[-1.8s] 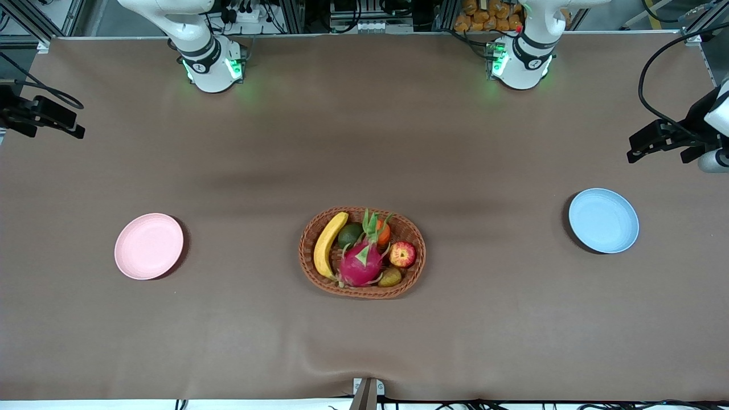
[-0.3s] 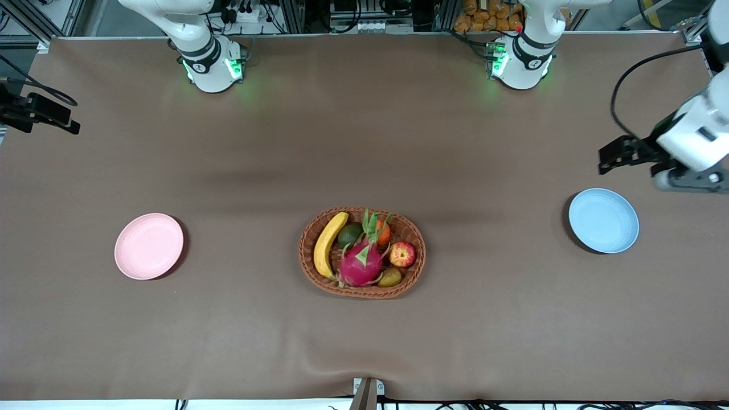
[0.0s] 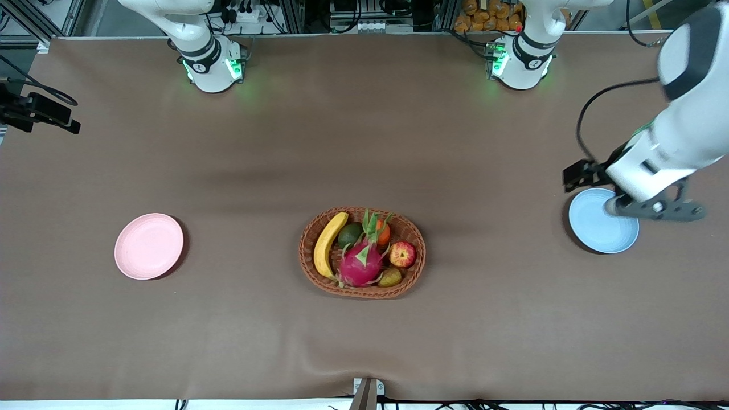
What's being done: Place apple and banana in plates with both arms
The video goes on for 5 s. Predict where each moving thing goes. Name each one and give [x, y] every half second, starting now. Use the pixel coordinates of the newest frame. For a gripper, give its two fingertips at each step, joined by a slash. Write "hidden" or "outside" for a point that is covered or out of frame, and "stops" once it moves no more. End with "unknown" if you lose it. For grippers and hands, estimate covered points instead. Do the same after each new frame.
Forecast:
robot's left gripper: [569, 188]/[615, 191] [500, 217]/[542, 221] [442, 238]/[479, 241] [420, 249]/[454, 252] [402, 252]/[435, 255] [389, 251]/[421, 256] [385, 249]/[416, 255] [386, 250]/[417, 255] [388, 250]/[415, 255] [391, 253]/[413, 256] [398, 252]/[423, 256]
robot's right gripper: [34, 128]/[77, 129] [35, 129]/[79, 130] [36, 129]/[79, 130] [36, 129]/[80, 130] [37, 130]/[80, 131] [37, 130]/[80, 131] [37, 130]/[80, 131] [37, 130]/[81, 131] [39, 132]/[82, 133] [40, 132]/[83, 133] [47, 134]/[89, 134]

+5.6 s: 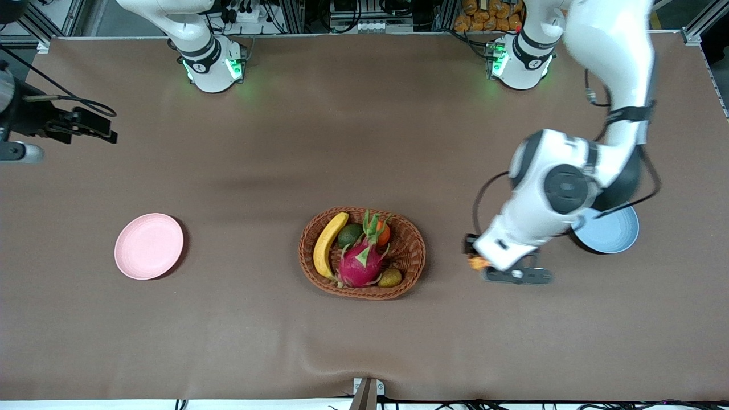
red apple: [482, 260] [532, 244] [583, 227] [601, 222] [604, 221] stops
robot's left gripper: [473, 255]/[501, 257] [543, 234]/[572, 237] [591, 219]/[617, 224] [597, 218]/[621, 223] [601, 218]/[624, 224] [599, 217]/[624, 223] [599, 222]/[631, 231] [620, 231]/[657, 244] [621, 228]/[660, 244] [621, 202]/[664, 219] [638, 156]/[685, 170]
robot's right gripper: [73, 139]/[115, 139] [121, 159]/[163, 156] [196, 181]/[235, 184] [265, 198]/[300, 206] [311, 216]/[341, 225] [310, 224]/[334, 234] [314, 228]/[332, 237] [318, 230]/[334, 238] stops

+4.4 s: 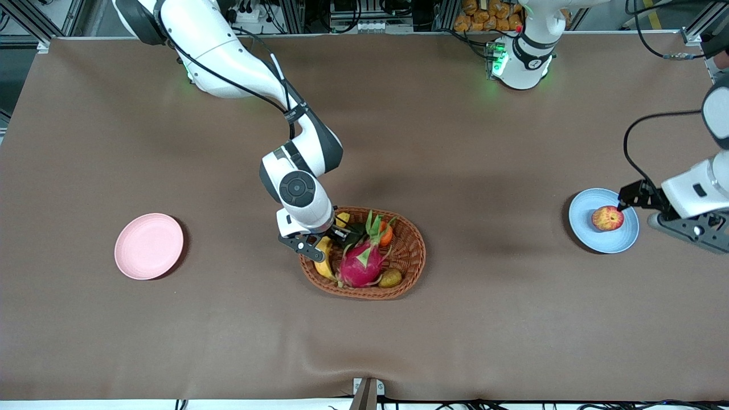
yellow banana: [327, 245] [326, 246] [300, 246] [238, 244] [157, 243] [139, 243] [138, 244] [136, 244] stops
robot's left gripper: [621, 208]/[664, 225] [633, 161]/[680, 176] [655, 128]/[705, 137] [655, 151]/[706, 154] [632, 157]/[682, 157] [638, 154]/[689, 152] [633, 153]/[681, 150] stops
robot's right gripper: [322, 232]/[336, 239] [324, 234]/[334, 239] [299, 228]/[311, 234] [232, 228]/[246, 233] [143, 231]/[157, 235] [123, 231]/[135, 234] [131, 231]/[142, 234] [124, 232]/[144, 238] [112, 225]/[143, 232] [102, 202]/[138, 204] [71, 150]/[113, 150]

